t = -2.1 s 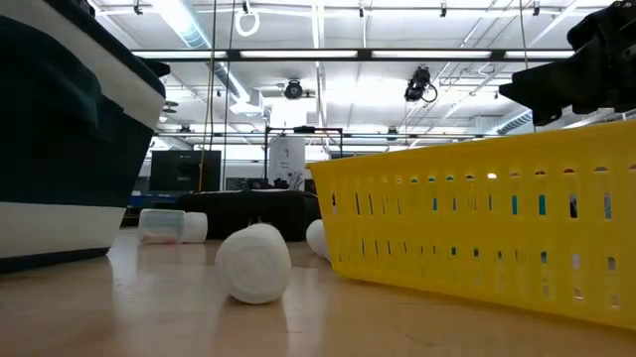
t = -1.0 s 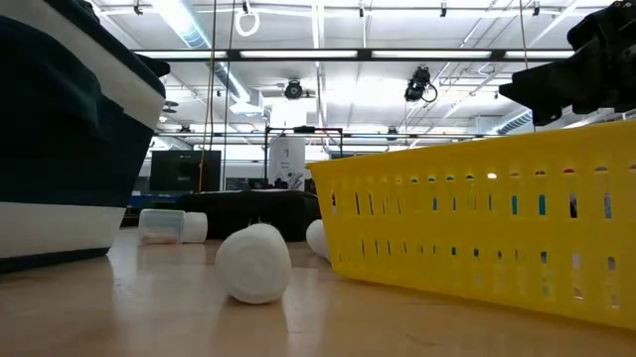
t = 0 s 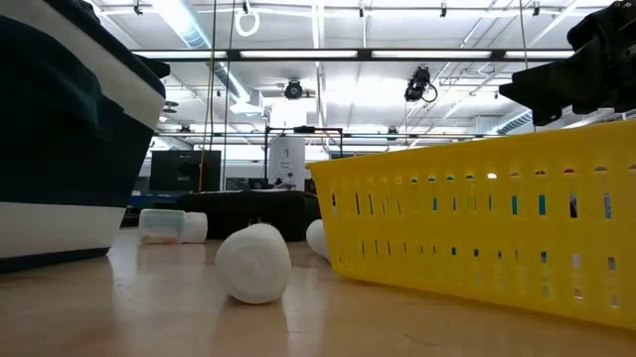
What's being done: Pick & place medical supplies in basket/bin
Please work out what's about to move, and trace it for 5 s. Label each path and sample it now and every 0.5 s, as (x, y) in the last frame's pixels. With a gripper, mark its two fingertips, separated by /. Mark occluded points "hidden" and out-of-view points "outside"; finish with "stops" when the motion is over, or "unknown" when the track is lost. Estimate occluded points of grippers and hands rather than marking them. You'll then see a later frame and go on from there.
robot's left gripper: (173, 82)/(173, 81) (173, 82)/(173, 81) (173, 80)/(172, 78) (175, 89)/(172, 79) (177, 94)/(172, 81) (177, 98)/(172, 86) (177, 105)/(171, 94) (177, 106)/(171, 94) (176, 111)/(170, 100) stops
robot's right gripper: (512, 80)/(499, 91) (512, 78)/(499, 89) (511, 70)/(499, 83) (503, 83)/(493, 99) (490, 112)/(484, 123) (488, 141)/(490, 144) (495, 159)/(495, 160) (531, 189)/(532, 186) (546, 203)/(545, 199) (549, 212)/(548, 209) (560, 230)/(557, 226)

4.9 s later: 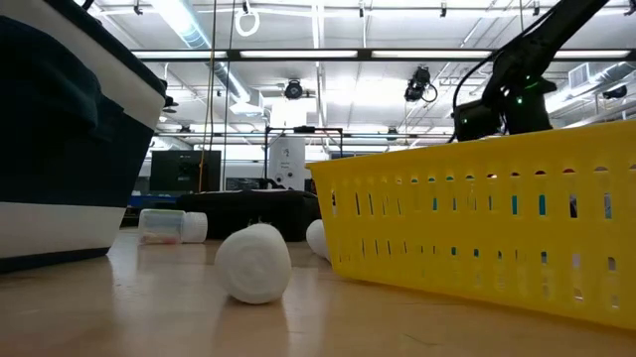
pinkish pill bottle with white cap: hidden hidden hidden hidden (437, 145) (400, 124) hidden hidden hidden hidden hidden
robot's right gripper: (555, 224)/(553, 220) (566, 238)/(563, 234) (571, 234)/(567, 231) (530, 212)/(526, 209) (431, 148)/(428, 152) (393, 126)/(388, 133) (413, 161)/(407, 166) (428, 203)/(422, 203) (430, 205)/(423, 205) (424, 200)/(415, 201) (397, 183)/(394, 182)

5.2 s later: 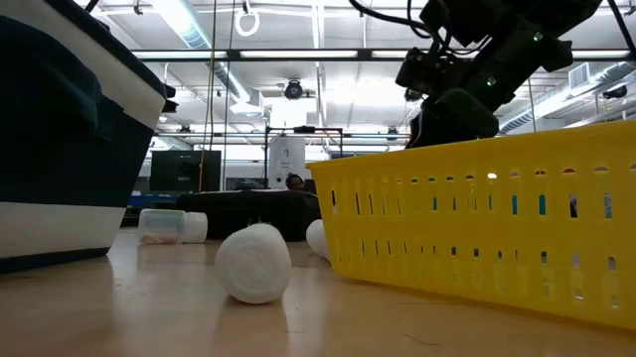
robot's left gripper: (180, 116)/(179, 106) (207, 111)/(207, 103) (223, 103)/(221, 95) (223, 103)/(222, 94) (237, 127)/(241, 123) (231, 155)/(237, 159) (225, 170)/(217, 177) (222, 174)/(213, 180) (224, 198)/(213, 203) (230, 182)/(222, 187) (250, 164)/(247, 170)
robot's right gripper: (394, 177)/(391, 173) (348, 99)/(341, 107) (338, 65)/(330, 79) (427, 36)/(419, 53) (458, 87)/(449, 102) (459, 98)/(450, 110) (464, 103)/(452, 113) stops

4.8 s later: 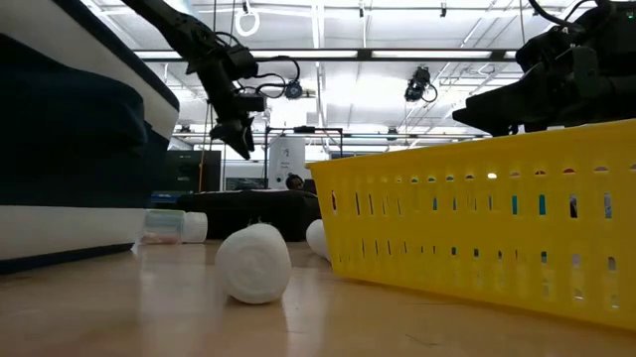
robot's left gripper: (253, 153)/(250, 160) (248, 182)/(243, 187) (229, 191)/(224, 192) (244, 166)/(243, 165) (231, 177)/(239, 176) (248, 172)/(261, 169) (269, 165)/(275, 160) (308, 120)/(313, 113) (238, 150)/(245, 145) (169, 174)/(173, 168) (161, 186)/(166, 177)
robot's right gripper: (465, 103)/(452, 114) (465, 104)/(452, 115) (465, 104)/(452, 115) (465, 107)/(452, 118) (466, 112)/(453, 123) (467, 114)/(454, 125) (468, 127)/(456, 136) (470, 124)/(456, 134) (475, 117)/(459, 129) stops

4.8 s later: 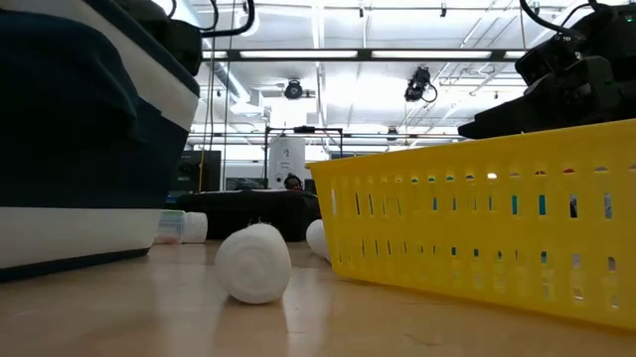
clear pill bottle with white cap: (173, 227) (173, 227) (173, 227) (173, 227) (180, 222) (222, 188) (268, 143) (328, 112) (387, 130) (399, 159) hidden
navy and white fabric bag: (91, 135) (91, 134) (90, 131) (84, 121) (82, 115) (100, 127) (117, 139) stops
robot's left gripper: (159, 172)/(162, 163) (174, 191)/(180, 180) (174, 217)/(180, 212) (175, 232)/(181, 228) (182, 241)/(186, 243) (225, 201)/(227, 203) (264, 152)/(270, 155) (339, 123)/(343, 120) (393, 147)/(396, 142) (404, 181)/(406, 179) (398, 184)/(403, 174)
robot's right gripper: (474, 118)/(458, 129) (474, 119)/(458, 129) (473, 121)/(457, 128) (473, 119)/(457, 126) (471, 112)/(456, 120) (471, 111)/(456, 119) (471, 108)/(455, 116) (468, 87)/(453, 98) (466, 87)/(453, 98) stops

